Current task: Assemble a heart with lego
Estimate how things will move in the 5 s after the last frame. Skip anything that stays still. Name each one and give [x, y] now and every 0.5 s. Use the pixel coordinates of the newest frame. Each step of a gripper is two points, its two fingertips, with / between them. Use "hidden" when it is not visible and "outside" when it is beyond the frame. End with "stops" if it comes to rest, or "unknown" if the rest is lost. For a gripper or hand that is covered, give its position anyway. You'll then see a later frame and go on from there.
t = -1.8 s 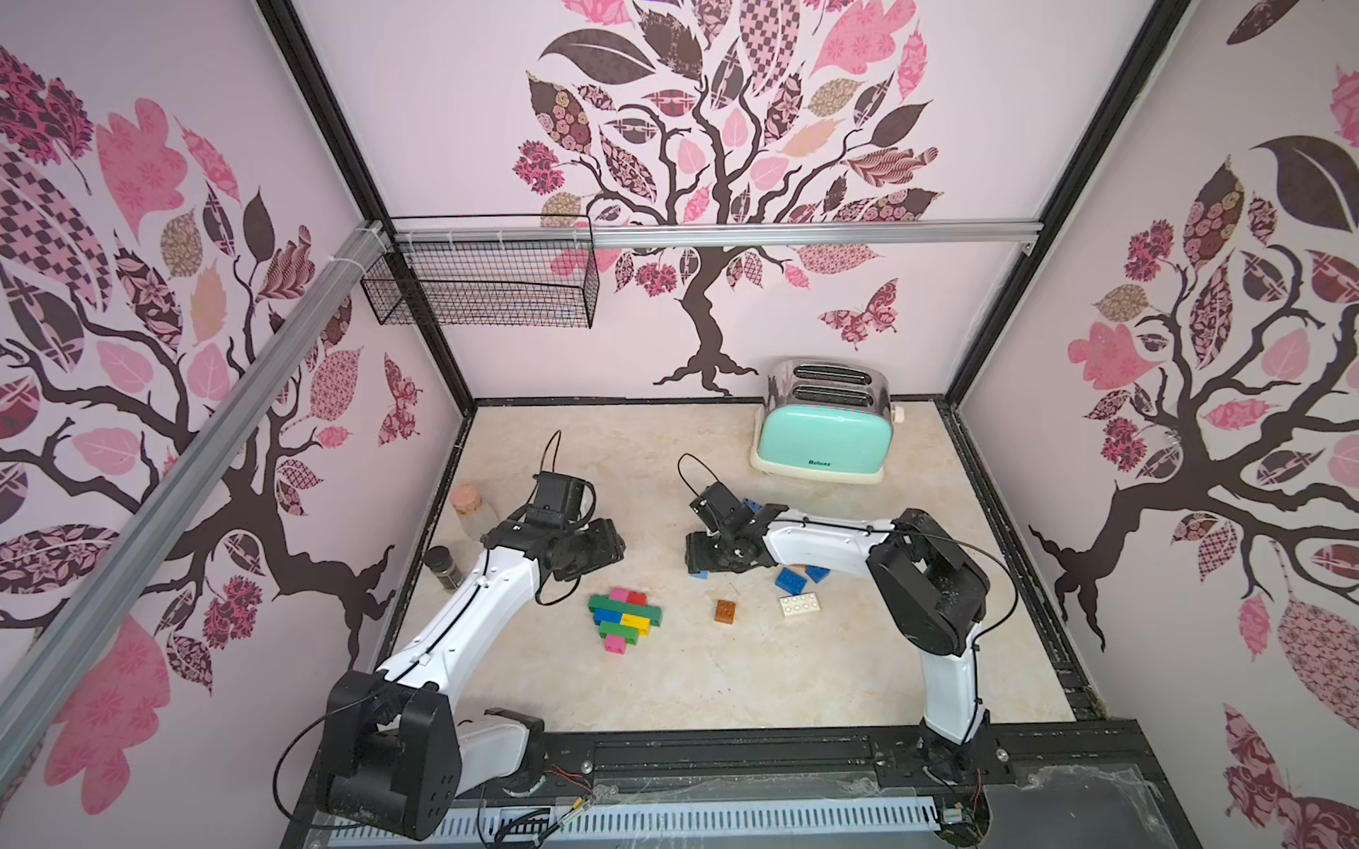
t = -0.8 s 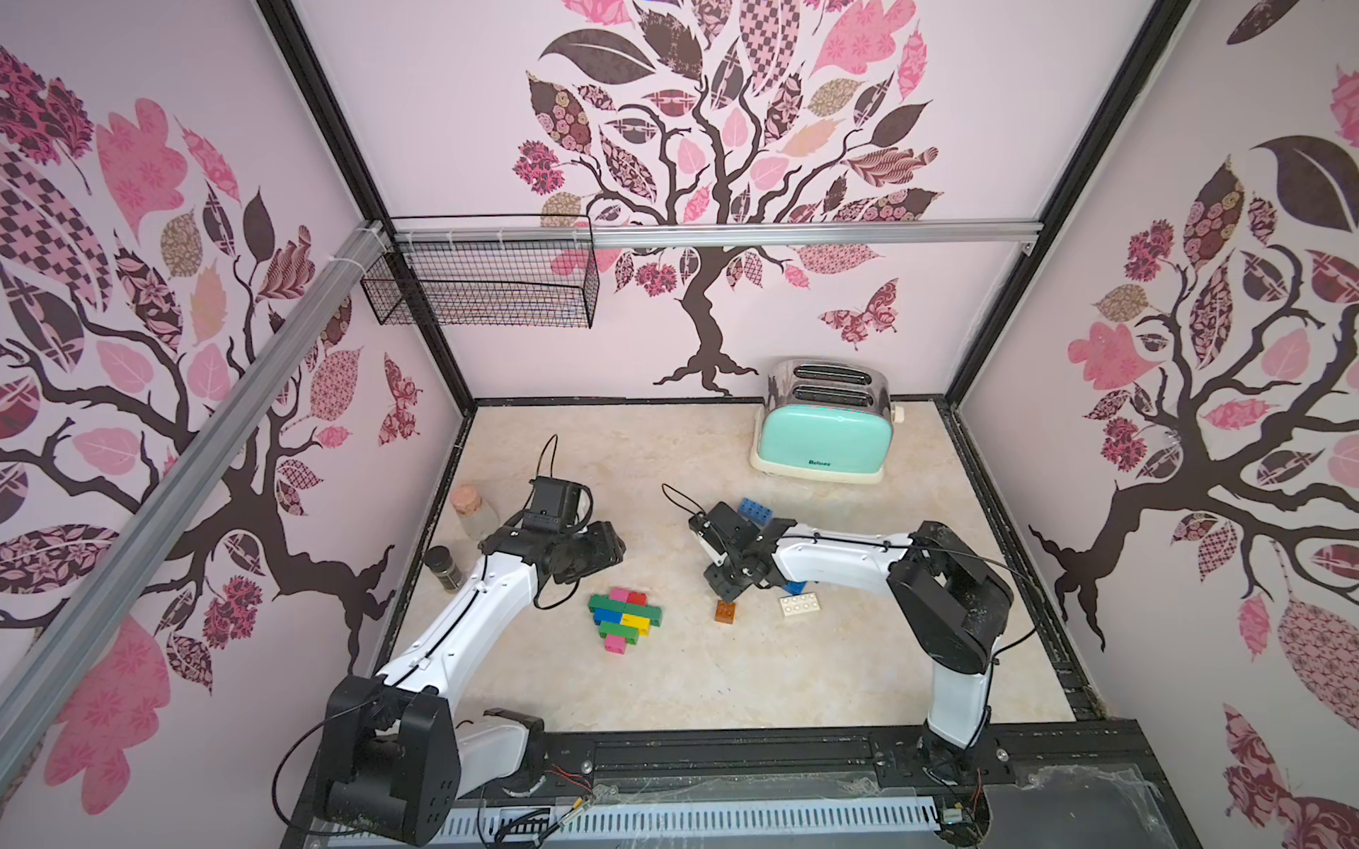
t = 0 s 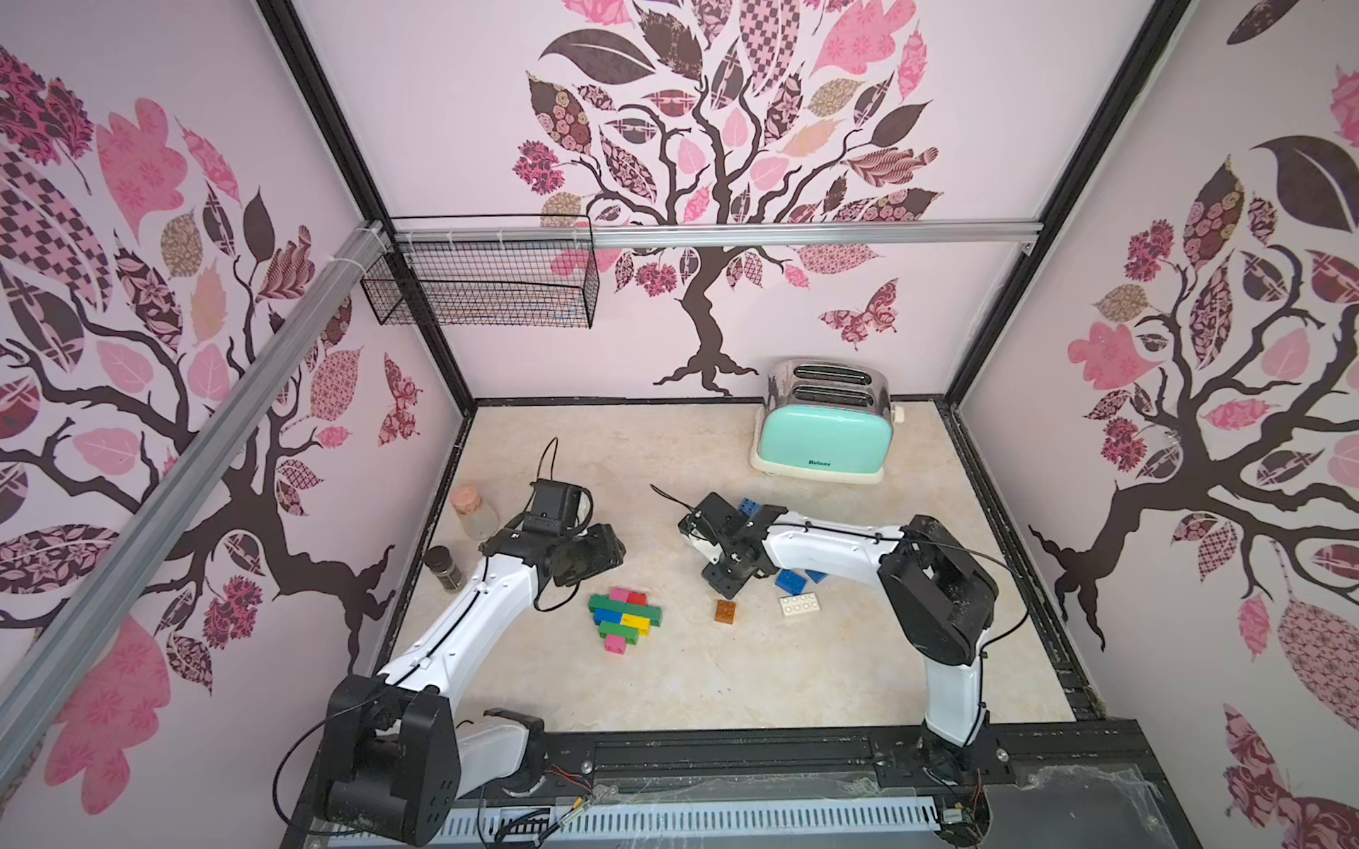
right gripper: [711, 586]/[728, 596] [711, 586]/[728, 596] [720, 590]/[727, 601] [729, 594]/[726, 606] [729, 597]/[724, 611] stops

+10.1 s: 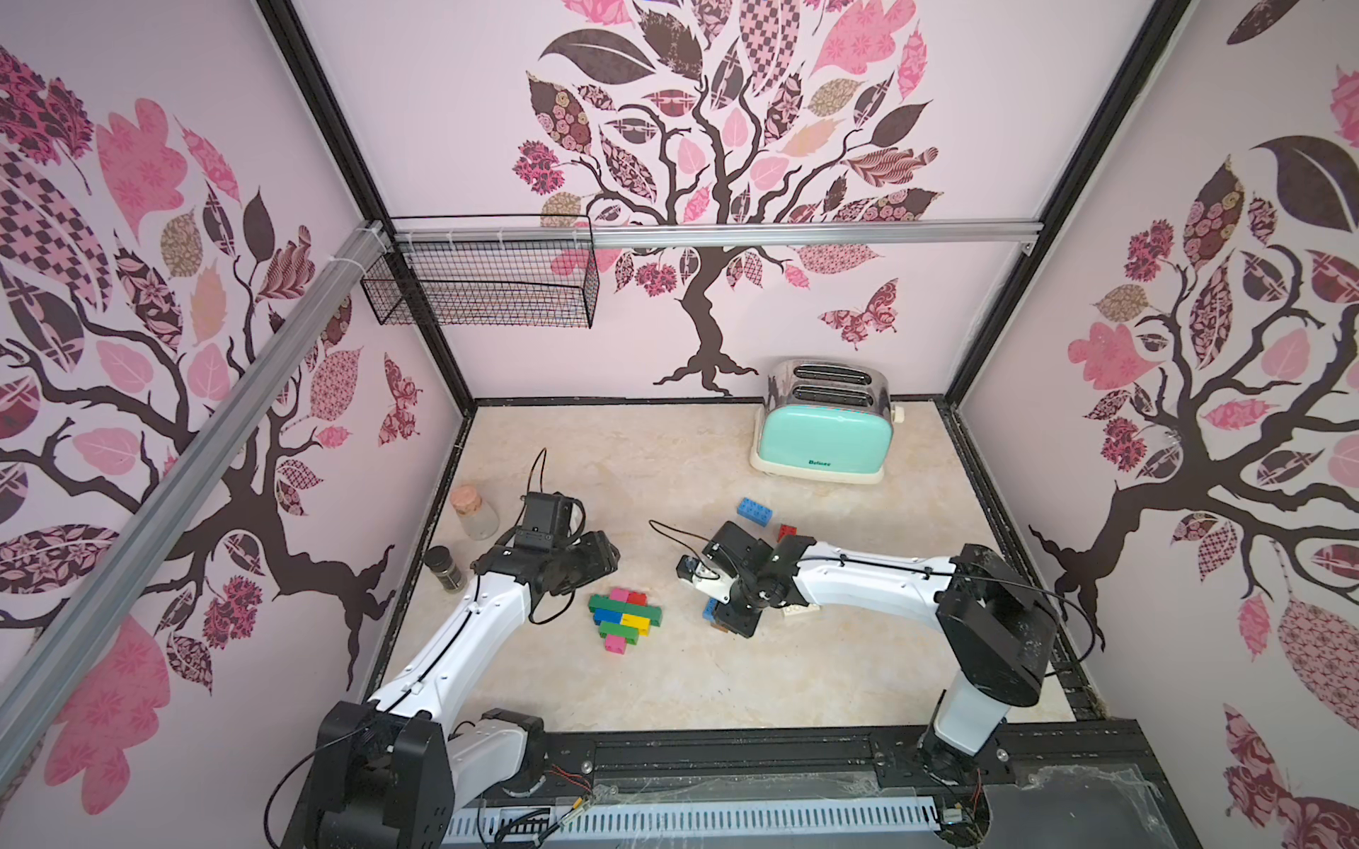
left gripper: [616, 571]/[620, 554] [614, 571]/[618, 554] [612, 571]/[616, 554] [613, 568]/[617, 551] [620, 566]/[628, 549] [631, 573]/[641, 554] [633, 575]/[641, 556] [633, 575]/[641, 557] [633, 575]/[641, 558] [637, 584]/[646, 567] [648, 605]/[658, 588]
right gripper: [724, 607]/[718, 622] [723, 617]/[717, 633] [722, 626]/[716, 643] [739, 597]/[736, 614] [774, 563]/[792, 585] [769, 581]/[784, 600] [771, 578]/[788, 597] [771, 577]/[788, 596] [770, 577]/[787, 596] [760, 580]/[777, 599] [737, 588]/[754, 605]

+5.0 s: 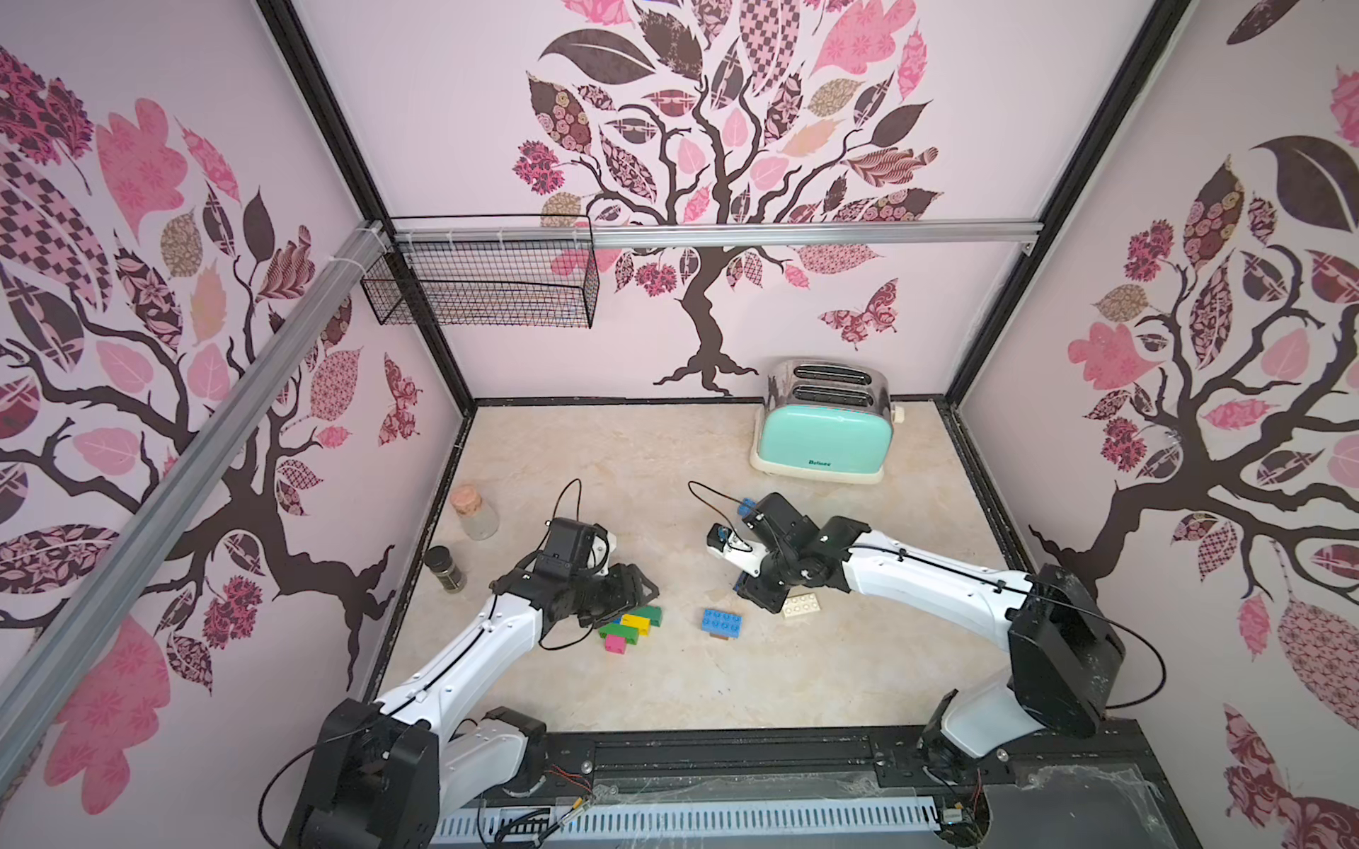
left gripper: [648, 605]/[658, 588] [646, 607]/[656, 590] [646, 607]/[656, 592] [647, 609]/[657, 595] [652, 613]/[663, 598] [672, 623]/[684, 608] [692, 633]/[705, 618] [703, 630]/[713, 616] stops
right gripper: [737, 588]/[754, 605] [735, 613]/[730, 628] stops

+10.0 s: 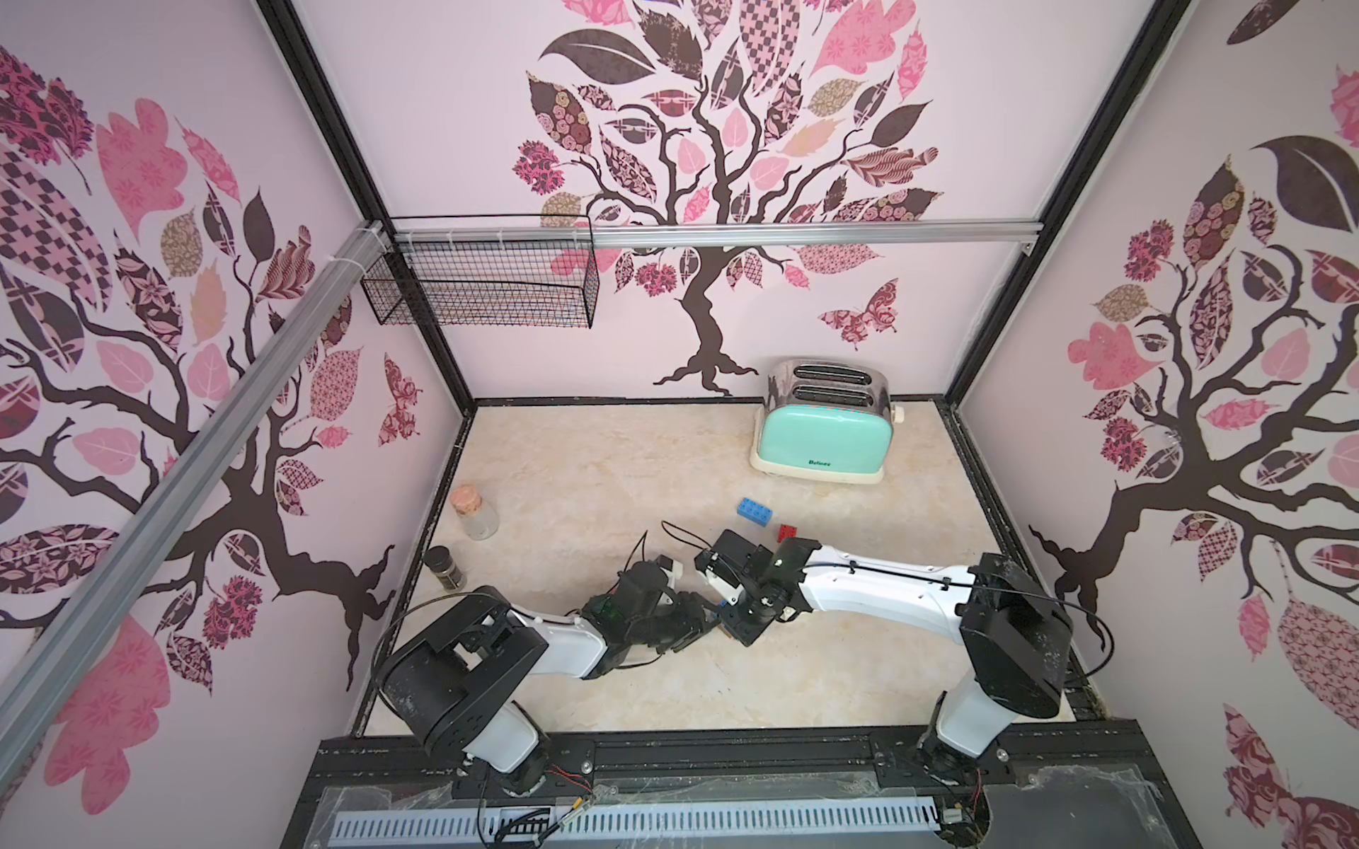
left gripper: [711, 626]/[722, 611] [716, 626]/[726, 611] [716, 626]/[726, 611] [714, 626]/[724, 611] [712, 626]/[723, 611] [711, 626]/[721, 611] [710, 626]/[720, 611] [709, 627]/[720, 612] [709, 628]/[720, 613] [692, 628]/[707, 611] [677, 626]/[694, 611]

